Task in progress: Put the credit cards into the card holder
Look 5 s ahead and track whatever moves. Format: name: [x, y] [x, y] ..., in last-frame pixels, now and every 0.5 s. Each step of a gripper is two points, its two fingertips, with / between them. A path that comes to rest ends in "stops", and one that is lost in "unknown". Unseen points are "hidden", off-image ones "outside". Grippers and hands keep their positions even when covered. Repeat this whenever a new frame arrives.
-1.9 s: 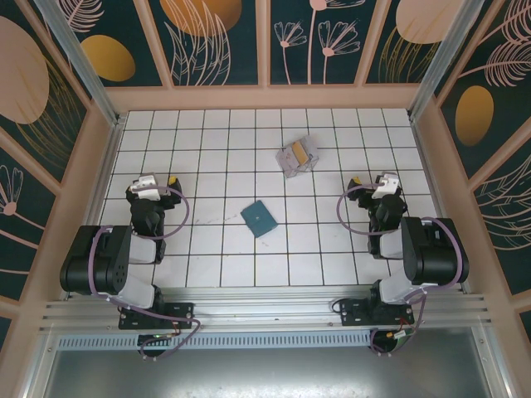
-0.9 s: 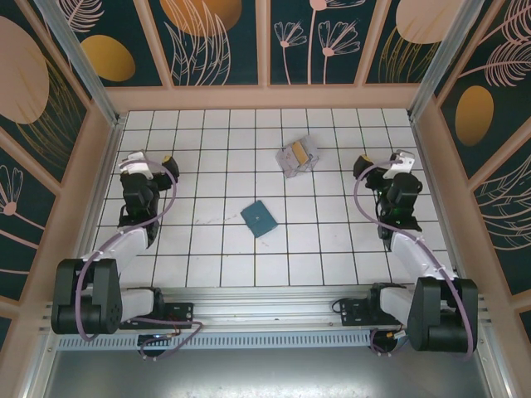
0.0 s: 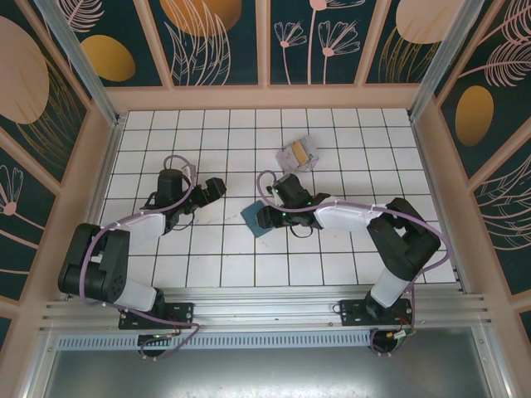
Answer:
teal card holder wallet: [259, 218] [262, 207] [270, 202] [270, 202] [270, 198] [268, 182] [268, 178] [271, 179] [273, 199] [273, 204] [272, 197]
robot's left gripper: [206, 195]/[224, 185] [218, 191]/[235, 183] [224, 197]/[239, 188] [226, 190]/[241, 181] [229, 190]/[243, 181] [247, 184]/[259, 176] [253, 179]/[261, 172] [257, 172]/[258, 171] [257, 169]/[257, 169] [246, 177]/[252, 172] [255, 159]/[263, 155]
robot's right gripper: [261, 220]/[273, 218] [263, 209]/[274, 208] [264, 199]/[274, 198] [267, 201]/[277, 199] [272, 195]/[273, 195] [269, 179]/[269, 179] [274, 178]/[274, 178] [275, 177]/[275, 177] [271, 178]/[271, 177] [270, 208]/[270, 208] [281, 216]/[282, 216]

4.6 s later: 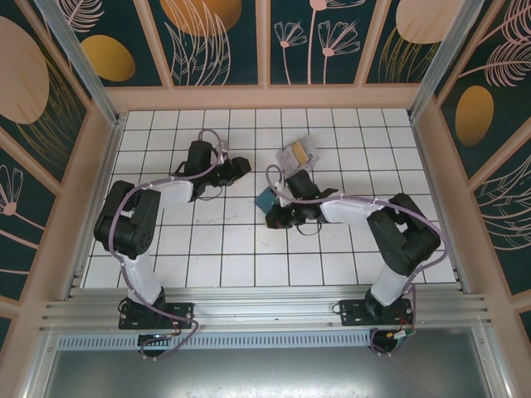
robot's left gripper: [245, 173]/[252, 167] [262, 165]/[270, 162] [260, 193]/[268, 190] [245, 192]/[255, 190] [239, 195]/[249, 193] [242, 195]/[252, 193] [254, 199]/[264, 196] [251, 195]/[261, 191] [235, 189]/[246, 183] stops
robot's right gripper: [267, 223]/[268, 223] [284, 210]/[285, 210] [289, 197]/[291, 197] [270, 188]/[280, 184] [267, 201]/[276, 196] [273, 199]/[276, 197] [274, 194]/[274, 194] [273, 193]/[281, 189] [273, 195]/[282, 191] [272, 201]/[282, 196] [277, 202]/[278, 201]

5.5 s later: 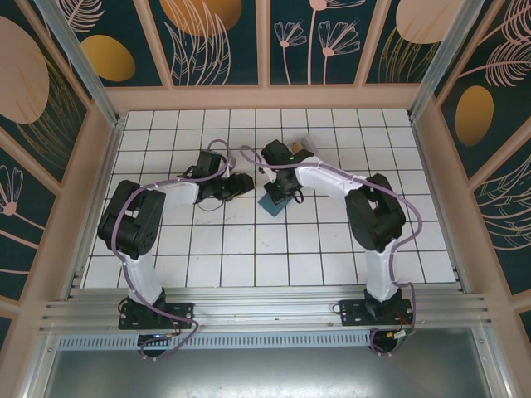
teal card holder wallet: [275, 199] [274, 198] [272, 198] [273, 198] [280, 199] [284, 201] [291, 204] [291, 201] stops
robot's left gripper: [244, 191]/[254, 186] [250, 194]/[259, 189] [245, 196]/[255, 190] [245, 196]/[255, 190] [252, 189]/[261, 183] [254, 188]/[262, 182] [261, 190]/[269, 185] [273, 190]/[281, 185] [275, 197]/[283, 192] [283, 201]/[286, 199] [278, 197]/[278, 197]
robot's right gripper: [278, 196]/[278, 196] [272, 189]/[279, 185] [274, 204]/[284, 197] [280, 198]/[280, 198] [280, 188]/[281, 188] [285, 183]/[285, 183] [303, 201]/[303, 201] [299, 186]/[299, 186] [300, 185]/[300, 185] [303, 185]/[303, 185] [316, 194]/[323, 195]

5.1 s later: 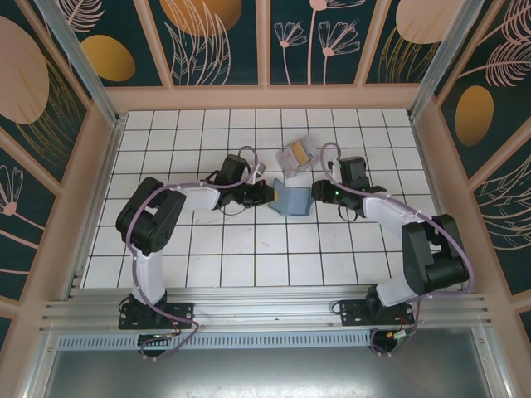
robot's right gripper: [314, 190]/[323, 191] [314, 138]/[327, 141] [305, 146]/[321, 146] [306, 148]/[322, 147] [307, 147]/[322, 146] [310, 142]/[324, 141] [308, 143]/[323, 142] [307, 147]/[321, 145] [307, 146]/[321, 145] stops

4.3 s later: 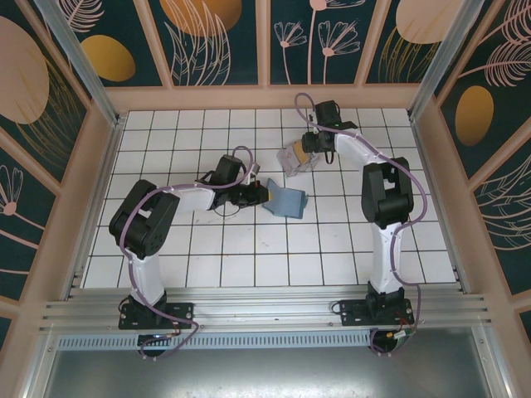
teal card holder wallet: [285, 201] [285, 201] [285, 201] [285, 201] [285, 201] [281, 205] [279, 206] [277, 207] stops
pale pink patterned credit card: [309, 148] [309, 147] [309, 146] [309, 144] [311, 140] [293, 179] [284, 202] [281, 204] [278, 204] [273, 203] [267, 205]
robot's left gripper: [269, 198]/[269, 197] [269, 198]/[270, 198] [269, 198]/[270, 198] [269, 198]/[270, 198] [269, 198]/[270, 198] [263, 212]/[268, 210] [260, 214]/[266, 211] [254, 212]/[259, 210] stops
robot's right gripper: [308, 145]/[322, 143] [310, 144]/[320, 142] [310, 143]/[315, 142] [309, 141]/[311, 141] [313, 132]/[314, 132] [303, 166]/[303, 166] [284, 200]/[284, 200] [284, 201]/[284, 201] [280, 200]/[280, 200] [274, 200]/[274, 200] [269, 201]/[269, 201]

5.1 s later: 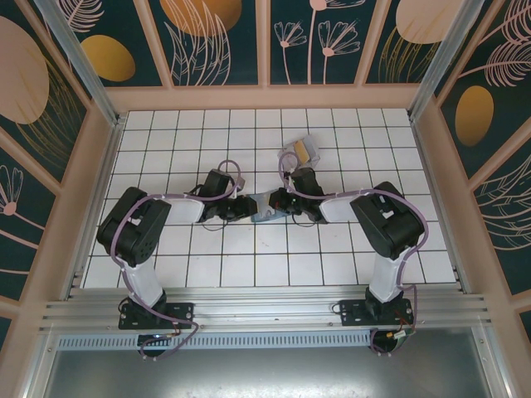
robot's left gripper: [251, 212]/[257, 210] [240, 210]/[244, 208] [242, 210]/[245, 208] [242, 209]/[246, 208] [244, 208]/[247, 207] [245, 207]/[249, 206] [245, 204]/[249, 203] [242, 189]/[247, 186] [246, 201]/[248, 200] [246, 201]/[248, 200] [246, 173]/[252, 171]
robot's right gripper: [270, 201]/[270, 201] [267, 200]/[267, 200] [265, 201]/[265, 201] [264, 200]/[264, 200] [262, 202]/[272, 203] [271, 201]/[279, 200] [279, 198]/[281, 198] [277, 199]/[278, 199] [275, 199]/[276, 199] [270, 200]/[272, 200] [297, 194]/[298, 194]

